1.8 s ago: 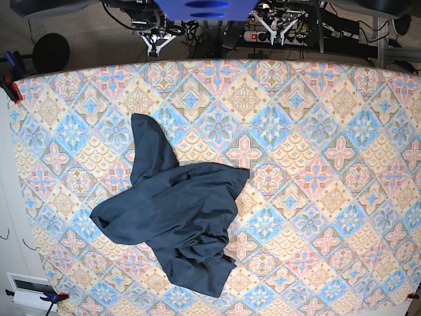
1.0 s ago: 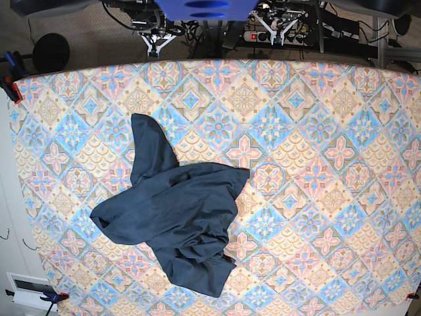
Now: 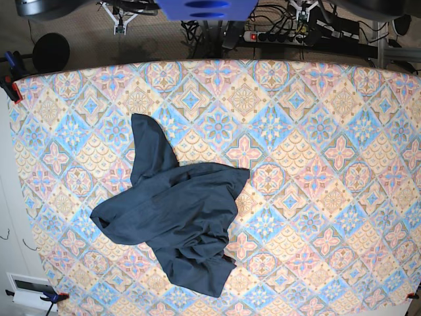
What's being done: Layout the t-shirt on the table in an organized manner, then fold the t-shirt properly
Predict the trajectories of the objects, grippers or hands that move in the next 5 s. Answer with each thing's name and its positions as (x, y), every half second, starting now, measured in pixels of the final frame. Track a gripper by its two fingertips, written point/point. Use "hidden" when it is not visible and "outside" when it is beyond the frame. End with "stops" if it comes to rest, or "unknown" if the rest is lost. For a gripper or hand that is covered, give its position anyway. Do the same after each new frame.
dark blue t-shirt: (177, 210) (177, 210) (177, 210) (177, 210) (177, 210) (177, 210) (186, 209) (218, 203) (258, 195) (293, 189) (295, 189)
robot's left gripper: outside (306, 7)/(305, 7) (307, 53)/(307, 53) (308, 128)/(307, 127) (268, 169)/(257, 165) (244, 178)/(226, 169) (239, 181)/(227, 175) (308, 198)/(307, 198) (373, 173)/(362, 178) (326, 161)/(311, 163) (257, 153)/(240, 154)
robot's right gripper: (131, 5)/(131, 5) (116, 7)/(116, 7) (89, 42)/(89, 42) (112, 72)/(111, 72) (132, 111)/(132, 111) (134, 113)/(134, 113) (134, 118)/(134, 118) (134, 120)/(134, 120) (143, 139)/(143, 139) stops

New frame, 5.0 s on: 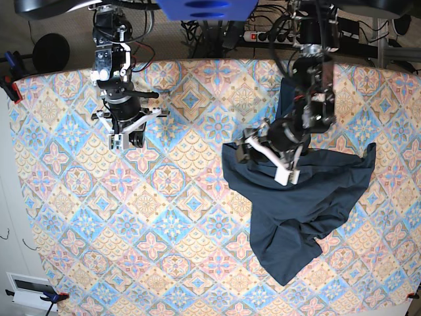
dark blue t-shirt: (295, 189) (296, 189) (309, 182) (322, 174) (329, 170) (326, 172) (326, 171) (321, 167) (297, 163) (277, 163) (274, 164)
robot's left gripper: (257, 153)/(240, 154) (246, 165)/(246, 165) (371, 166)/(370, 166) outside outside outside/(417, 123) (344, 110)/(323, 115) (277, 123)/(272, 123) (189, 132)/(187, 131) (254, 129)/(239, 128) (291, 127)/(271, 129)
robot's right gripper: (143, 137)/(143, 137) (143, 137)/(143, 137) (158, 137)/(158, 137) (198, 120)/(195, 121) (215, 116)/(209, 120) (212, 121)/(207, 126) (195, 127)/(189, 132) (189, 131)/(183, 135) (159, 153)/(153, 156) (151, 139)/(141, 143) (174, 148)/(165, 151)

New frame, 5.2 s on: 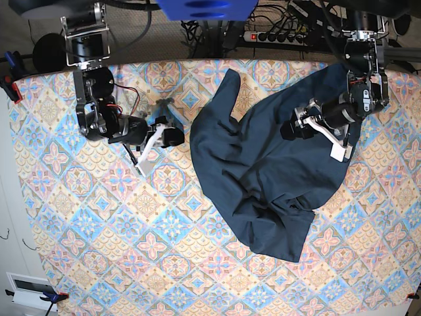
dark blue t-shirt: (274, 163) (276, 163) (274, 162) (256, 160) (252, 159) (252, 159) (252, 159) (256, 166) (274, 163) stops
robot's left gripper: (303, 126)/(283, 130) (313, 127)/(292, 130) (319, 125)/(298, 128) (327, 108)/(305, 110) (316, 82)/(294, 82) (333, 71)/(311, 73) (320, 90)/(309, 93) (347, 154)/(347, 155) (393, 167)/(393, 167) (396, 170)/(396, 170) (396, 169)/(396, 170)
robot's right gripper: (180, 131)/(171, 133) (199, 126)/(190, 129) (192, 127)/(191, 127) (112, 175)/(111, 175) (97, 179)/(96, 179) (99, 177)/(99, 177) (105, 175)/(104, 175) (131, 174)/(124, 174) (168, 146)/(160, 150) (173, 124)/(162, 129) (167, 121)/(162, 123)

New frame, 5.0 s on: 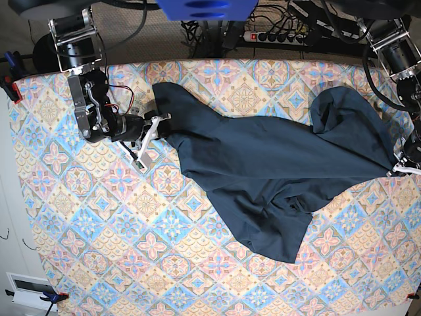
dark blue t-shirt: (276, 161) (274, 163) (273, 162) (273, 162) (264, 165) (255, 168) (252, 166) (250, 165) (250, 165) (246, 168) (239, 174)
robot's left gripper: (396, 169)/(396, 170) (392, 166)/(392, 166) (383, 159)/(383, 160) (382, 158)/(381, 159) (382, 159)/(381, 159) (368, 153)/(368, 153) (366, 138)/(345, 144) (338, 89)/(316, 92) (303, 86)/(287, 89) (329, 98)/(329, 98) (367, 125)/(367, 125)
robot's right gripper: (167, 121)/(162, 123) (131, 157)/(131, 157) (154, 136)/(144, 140) (169, 133)/(156, 139) (171, 129)/(170, 130) (119, 165)/(118, 166) (109, 180)/(108, 180) (109, 176)/(108, 176) (109, 175)/(108, 175) (108, 179)/(107, 179) (94, 181)/(93, 181)

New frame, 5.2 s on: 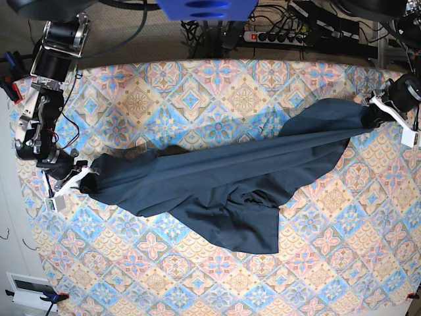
dark blue t-shirt: (237, 176) (247, 191) (259, 231) (232, 276) (190, 291) (207, 225) (208, 190) (203, 176) (204, 167) (207, 160) (208, 159)
robot's left gripper: (365, 120)/(364, 120) (374, 162)/(373, 162) (380, 264)/(379, 264) outside (359, 315)/(358, 315) (347, 187)/(346, 187) (343, 121)/(342, 121) (341, 108)/(340, 108) (344, 88)/(343, 88) (358, 73)/(339, 72) (356, 139)/(338, 146)
robot's right gripper: (94, 182)/(94, 182) (90, 199)/(90, 198) (89, 269)/(88, 268) outside (46, 305)/(45, 304) (85, 195)/(85, 195) (102, 122)/(101, 122) (91, 88)/(91, 87) (86, 94)/(86, 94) stops

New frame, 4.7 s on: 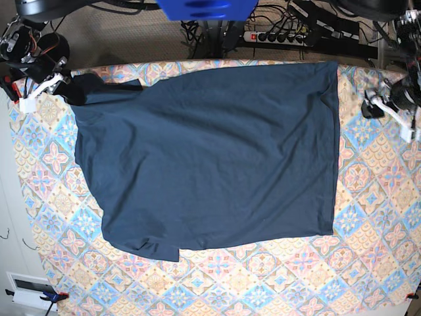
robot's left gripper: (379, 104)/(358, 106) (326, 137)/(307, 142) (321, 128)/(302, 132) (319, 98)/(297, 95) (343, 88)/(319, 83) (341, 87)/(317, 83) (327, 85)/(311, 84) (322, 89)/(319, 89) (346, 77)/(345, 77) (339, 60)/(326, 61) (331, 50)/(309, 52)

